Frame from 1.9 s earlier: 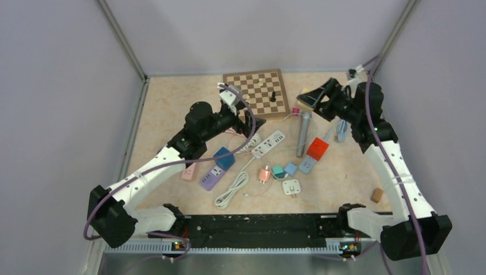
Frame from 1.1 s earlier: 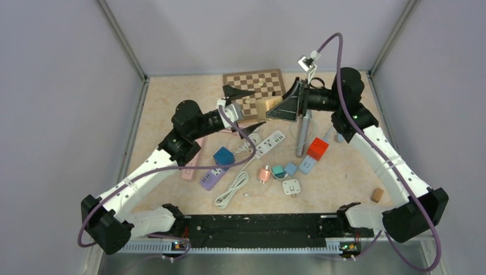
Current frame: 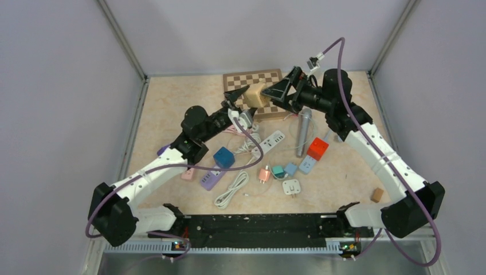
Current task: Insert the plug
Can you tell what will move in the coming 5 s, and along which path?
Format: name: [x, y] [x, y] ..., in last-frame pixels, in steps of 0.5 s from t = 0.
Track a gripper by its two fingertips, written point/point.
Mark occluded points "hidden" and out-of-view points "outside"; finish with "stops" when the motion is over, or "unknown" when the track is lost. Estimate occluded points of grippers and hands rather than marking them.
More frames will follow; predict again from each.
tan cube adapter: [257, 95] [257, 90] [257, 91] [262, 92] [292, 124] [307, 157] [309, 160] [309, 157] hidden hidden hidden
robot's left gripper: [250, 87]/[259, 103] [249, 81]/[256, 95] [251, 82]/[258, 96] [246, 81]/[260, 102] [220, 94]/[243, 108] [214, 105]/[237, 117] [213, 111]/[235, 122] [213, 113]/[235, 124] stops
robot's right gripper: [262, 92]/[272, 102] [263, 71]/[269, 90] [257, 81]/[261, 92] [260, 82]/[267, 91] [284, 118]/[295, 116] [300, 154]/[308, 147] [304, 161]/[311, 152] stops

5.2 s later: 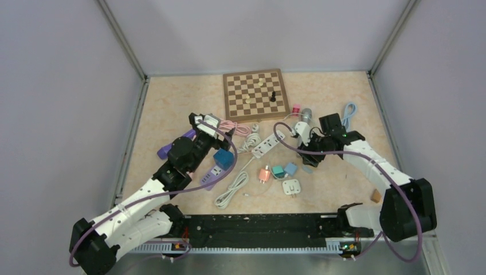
light blue power strip: [315, 155] [320, 154] [320, 153] [322, 153] [324, 151] [324, 150] [323, 150] stops
robot's left gripper: [212, 115]/[234, 127] [211, 113]/[233, 126] [211, 114]/[233, 126] [210, 114]/[232, 126] [211, 114]/[233, 124] [220, 111]/[241, 118] [220, 113]/[241, 120] [217, 116]/[239, 123] [229, 120]/[247, 128] [292, 124]/[300, 127] [308, 155]/[315, 158]
robot's right gripper: [306, 161]/[311, 151] [310, 162]/[316, 152] [309, 163]/[314, 153] [309, 162]/[319, 145] [306, 116]/[327, 110] [327, 144]/[332, 147] [325, 151]/[334, 156] [328, 152]/[331, 154] [330, 152]/[331, 153] [325, 151]/[327, 152] [320, 154]/[324, 157]

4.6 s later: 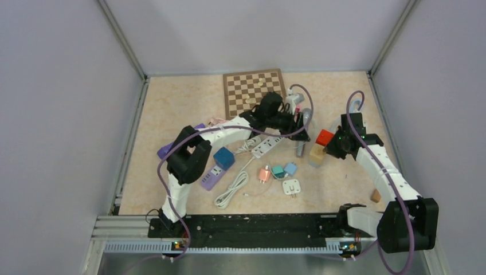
robot's left gripper: [303, 137]/[310, 140] [309, 155]/[316, 158] [309, 156]/[315, 159] [305, 164]/[312, 168] [297, 125]/[305, 130] [247, 125]/[260, 128] [240, 124]/[254, 126] [233, 122]/[247, 123] [232, 121]/[246, 122] stops
robot's right gripper: [324, 151]/[326, 153] [320, 155]/[323, 157] [323, 158]/[323, 158] [323, 155]/[323, 155] [320, 148]/[325, 152] [290, 171]/[307, 173] [285, 171]/[299, 169] [283, 168]/[292, 165] [277, 163]/[294, 158] [279, 168]/[297, 167] [280, 166]/[299, 170]

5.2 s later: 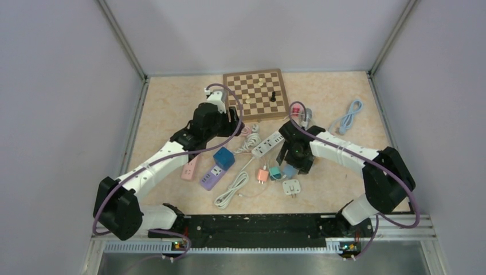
light blue charger plug: [290, 171] [289, 170] [286, 155] [279, 129] [274, 119] [271, 122] [267, 128] [261, 135] [264, 139] [266, 141] [268, 141]
robot's left gripper: [230, 124]/[243, 125] [233, 129]/[246, 129] [238, 130]/[250, 129] [257, 124]/[269, 123] [268, 119]/[275, 118] [271, 118]/[276, 119] [261, 133]/[266, 136] [260, 135]/[264, 139] [263, 139]/[267, 143] stops
robot's right gripper: [282, 164]/[298, 172] [286, 168]/[294, 174] [285, 148]/[292, 155] [275, 120]/[278, 129] [271, 113]/[273, 122] [283, 112]/[293, 131] [304, 116]/[318, 128] [309, 122]/[325, 133] [315, 126]/[332, 137] [320, 126]/[338, 138] [323, 131]/[341, 143]

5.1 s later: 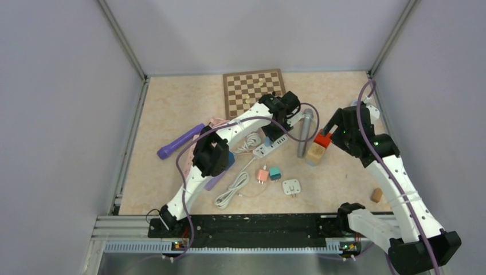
teal charger plug: [275, 173] [275, 173] [275, 173] [275, 174] [275, 174] [276, 173] [276, 166] [266, 138] [258, 134] [249, 134] [234, 138]
robot's left gripper: [267, 138]/[271, 143] [262, 137]/[274, 152] [258, 110]/[274, 126] [234, 112]/[255, 122] [224, 117]/[245, 125] [223, 116]/[244, 125] [220, 114]/[241, 122] [237, 121]/[256, 125] [250, 125]/[263, 128] [257, 133]/[259, 133] [230, 136]/[235, 138]
robot's right gripper: [324, 130]/[342, 142] [324, 129]/[345, 142] [307, 151]/[328, 159] [283, 170]/[299, 170] [267, 171]/[281, 167] [270, 174]/[280, 171] [275, 168]/[284, 165] [263, 139]/[271, 135] [254, 138]/[260, 131] [253, 139]/[259, 131] [255, 144]/[272, 130]

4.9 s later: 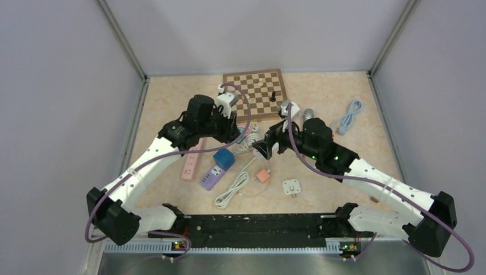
teal charger plug: [240, 134] hidden hidden hidden hidden [222, 151] stops
robot's left gripper: [236, 133]/[241, 135] [219, 142]/[223, 145] [220, 145]/[225, 148] stops
robot's right gripper: [252, 143]/[269, 128] [260, 150]/[279, 142] [262, 150]/[281, 144] [262, 153]/[281, 148] stops

